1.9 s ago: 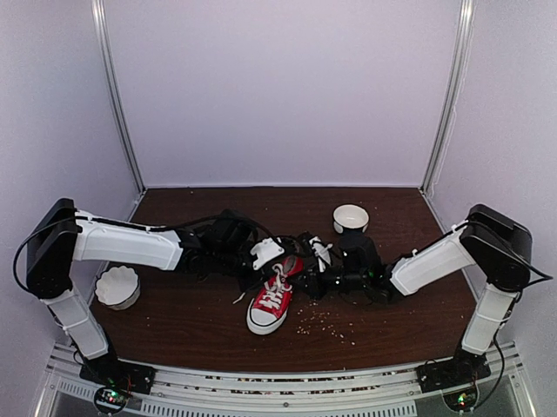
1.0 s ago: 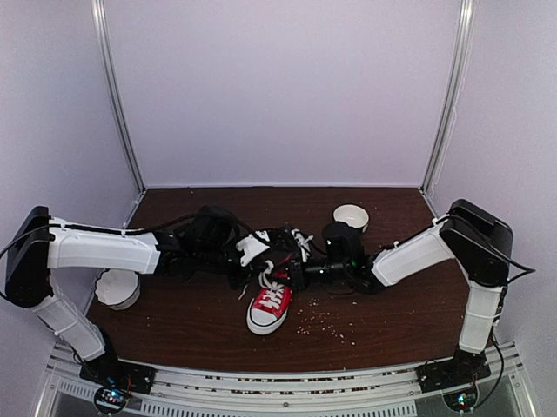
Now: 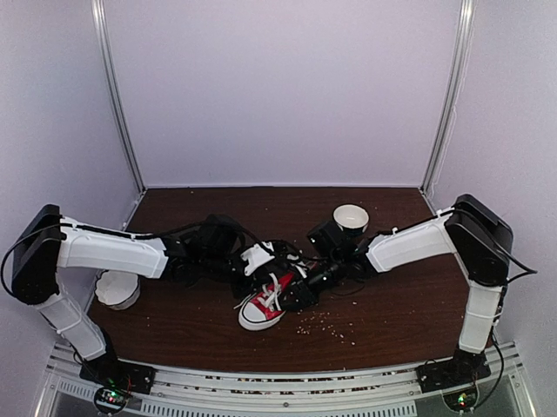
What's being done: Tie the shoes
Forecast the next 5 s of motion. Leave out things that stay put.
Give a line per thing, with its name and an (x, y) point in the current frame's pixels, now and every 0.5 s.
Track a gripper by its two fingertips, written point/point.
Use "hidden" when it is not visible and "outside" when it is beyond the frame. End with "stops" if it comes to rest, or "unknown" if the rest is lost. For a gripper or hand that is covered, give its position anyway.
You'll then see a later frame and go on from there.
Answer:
left gripper: (261, 281)/(260, 285) (267, 281)/(265, 285) (267, 282)/(265, 285) (267, 282)/(266, 285) (268, 280)/(266, 284) (268, 281)/(266, 284) (268, 281)/(266, 285) (267, 283)/(265, 286) (263, 286)/(262, 289) (242, 299)/(240, 302) (240, 298)/(237, 301)
right gripper: (279, 297)/(284, 307) (298, 295)/(300, 301) (280, 302)/(286, 310) (263, 305)/(273, 315) (258, 294)/(267, 307) (253, 289)/(259, 298) (256, 292)/(260, 297) (277, 306)/(280, 309) (296, 314)/(298, 317) (300, 284)/(302, 287) (302, 272)/(303, 275)

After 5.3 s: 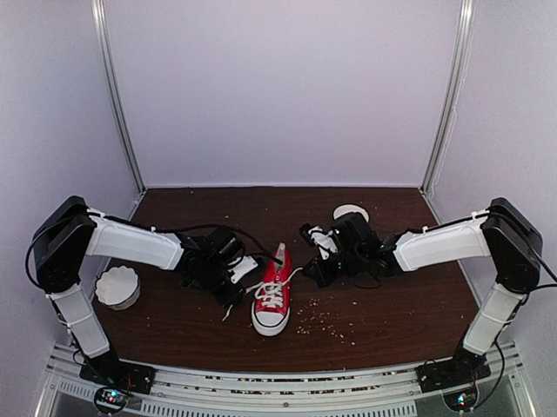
white shoelace: (268, 292) (273, 283) (275, 284) (274, 288) (274, 294) (275, 292) (279, 287) (281, 288) (281, 288) (284, 291) (287, 294)
left gripper: (242, 295)/(239, 297) (193, 269)/(190, 273) (186, 274)/(184, 278) (205, 285)/(203, 288) (235, 300)/(233, 303) (244, 284)/(242, 287) (236, 244)/(234, 246) (236, 240)/(235, 243) (234, 239)/(232, 242) (244, 265)/(242, 268) (254, 285)/(252, 290)
right gripper: (302, 269)/(304, 273) (362, 276)/(362, 280) (378, 277)/(379, 280) (355, 281)/(356, 284) (313, 287)/(315, 290) (307, 294)/(315, 301) (309, 296)/(328, 309) (254, 266)/(261, 274) (256, 263)/(258, 267) (261, 261)/(263, 265) (266, 259)/(267, 263)

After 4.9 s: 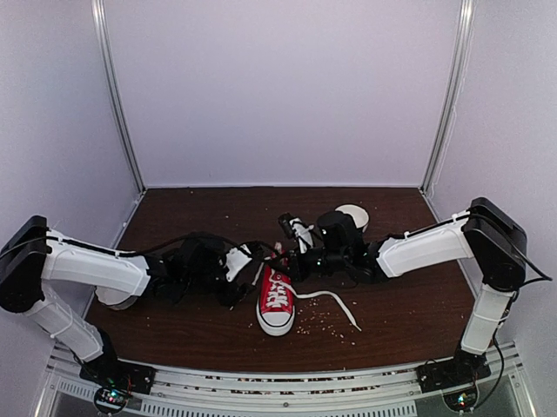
white shoelace: (287, 294) (287, 294) (287, 294) (287, 294) (287, 294) (286, 291) (276, 279) (270, 282) stops
left gripper: (252, 288)/(250, 291) (270, 268)/(265, 279) (272, 265)/(271, 271) (272, 266)/(271, 269) (272, 266)/(271, 269) (272, 266)/(271, 269) (271, 266)/(270, 270) (268, 268)/(267, 271) stops
right gripper: (265, 260)/(267, 263) (268, 255)/(269, 258) (269, 254)/(270, 258) (275, 255)/(282, 266) (332, 282)/(345, 295) (330, 289)/(342, 307) (272, 224)/(274, 227) (247, 224)/(250, 228) (279, 228)/(291, 241) (264, 254)/(273, 263) (264, 260)/(268, 264)

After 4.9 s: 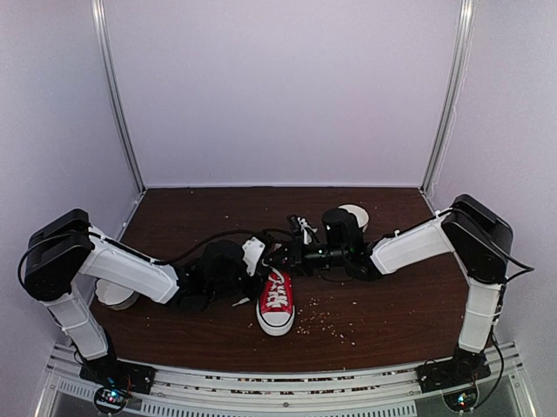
white shoelace: (270, 284) (267, 283) (264, 282) (264, 282) (264, 283) (267, 287) (266, 285) (275, 287) (280, 291) stops
left gripper: (269, 268)/(268, 272) (251, 254)/(244, 264) (233, 240)/(220, 257) (232, 258)/(222, 275) (229, 272)/(226, 277) (249, 295)/(247, 299) (242, 286)/(240, 289) (302, 287)/(299, 291) (333, 310)/(329, 314) (312, 293)/(307, 302) (261, 257)/(264, 272)
right gripper: (264, 260)/(268, 264) (266, 261)/(269, 265) (269, 263)/(271, 266) (269, 264)/(271, 267) (269, 263)/(271, 266) (270, 263)/(272, 266) (274, 259)/(276, 262) (275, 258)/(277, 262) (276, 258)/(278, 262) (274, 260)/(276, 264) (273, 262)/(275, 266)

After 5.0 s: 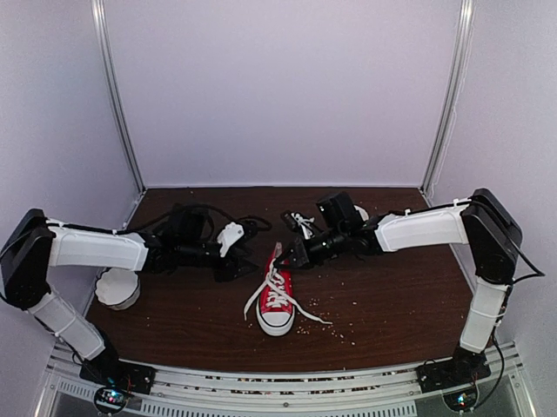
left gripper: (253, 252)/(259, 268) (269, 271)/(270, 284) (270, 272)/(270, 284) (271, 272)/(270, 283) stops
right gripper: (273, 262)/(275, 266) (274, 262)/(276, 265) (278, 257)/(283, 264) (282, 253)/(289, 262) (279, 268)/(284, 276) (278, 272)/(283, 280) (278, 272)/(283, 278) (278, 271)/(282, 276) (274, 275)/(278, 280) (274, 276)/(278, 281) (279, 271)/(283, 276)

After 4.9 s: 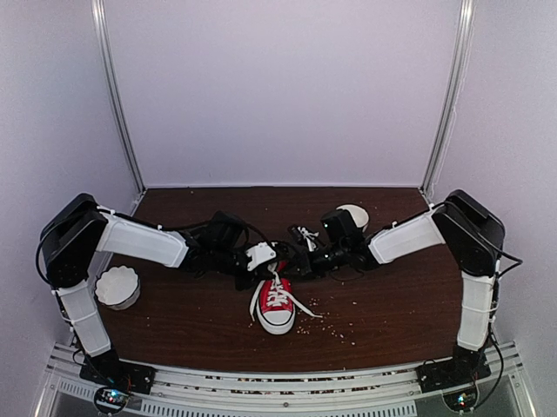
left gripper: (271, 268)/(271, 279) (271, 269)/(271, 280) (270, 270)/(269, 281) (271, 268)/(271, 278) (272, 265)/(273, 276) (278, 270)/(275, 280) (280, 272)/(276, 281) (280, 273)/(276, 281) (280, 274)/(276, 281) (276, 272)/(272, 280) (282, 275)/(278, 282)

